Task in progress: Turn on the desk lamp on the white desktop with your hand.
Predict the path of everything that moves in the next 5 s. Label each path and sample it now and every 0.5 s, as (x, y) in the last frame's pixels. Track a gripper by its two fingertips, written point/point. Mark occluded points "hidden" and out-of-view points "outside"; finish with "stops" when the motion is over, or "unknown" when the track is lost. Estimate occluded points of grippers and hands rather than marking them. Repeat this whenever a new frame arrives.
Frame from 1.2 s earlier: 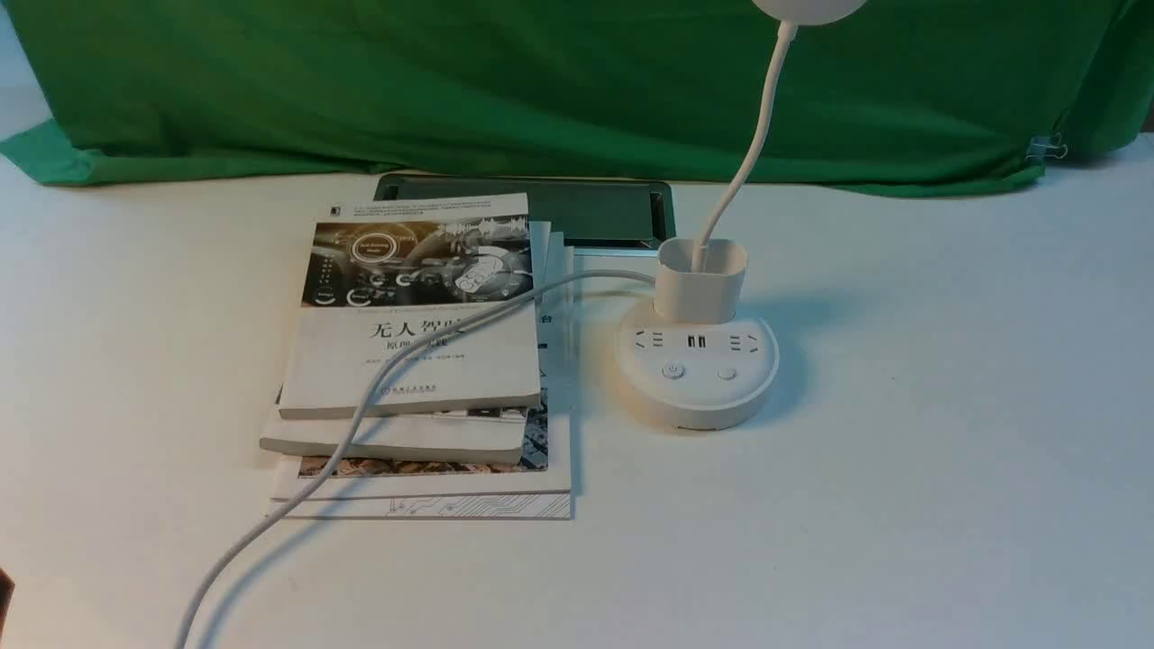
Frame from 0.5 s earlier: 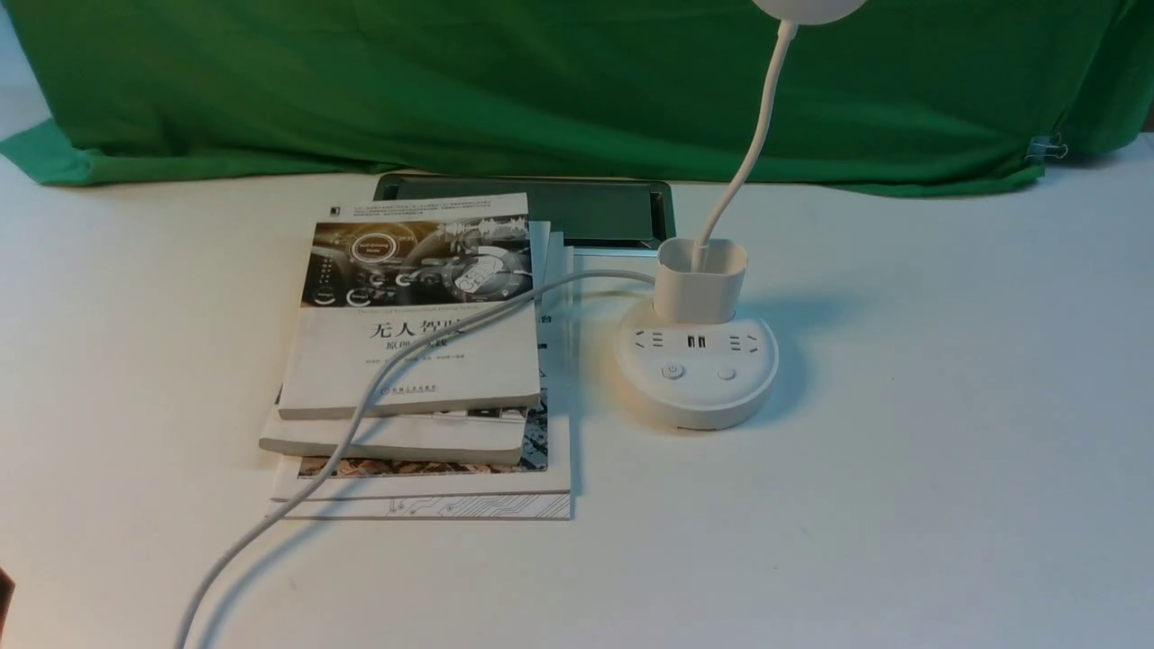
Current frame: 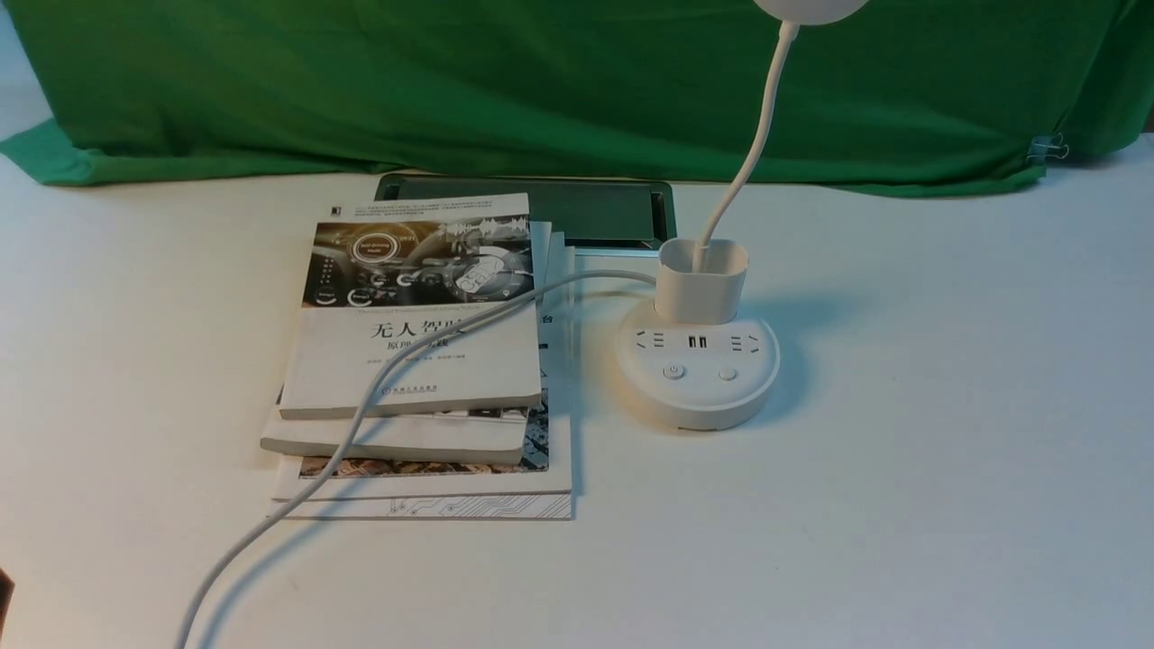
robot's right gripper: outside outside outside (955, 353)/(958, 349) (755, 344)/(758, 342) (730, 348)/(733, 346) (733, 371)/(735, 369) (730, 348)/(732, 346) (729, 367)/(732, 365) (729, 364)/(731, 362) (799, 249)/(802, 247)

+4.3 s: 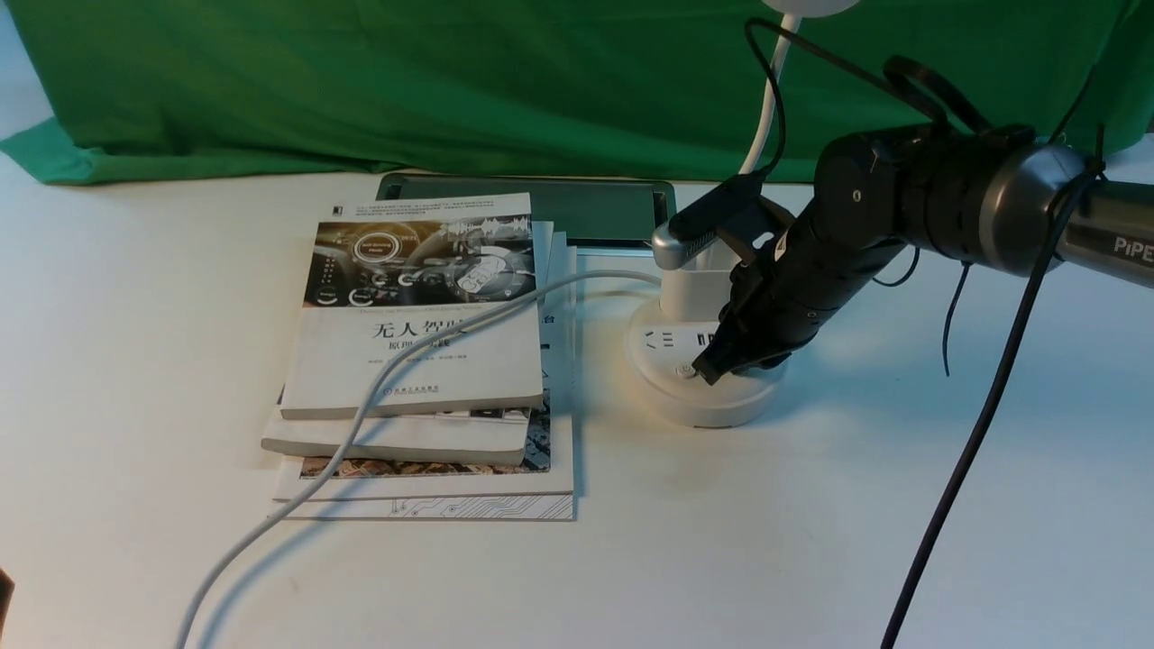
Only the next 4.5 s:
robot's right gripper: (728, 375)/(731, 373) (754, 277)/(757, 274) (907, 251)/(913, 248) (1111, 371)/(1122, 366) outside outside outside outside stops

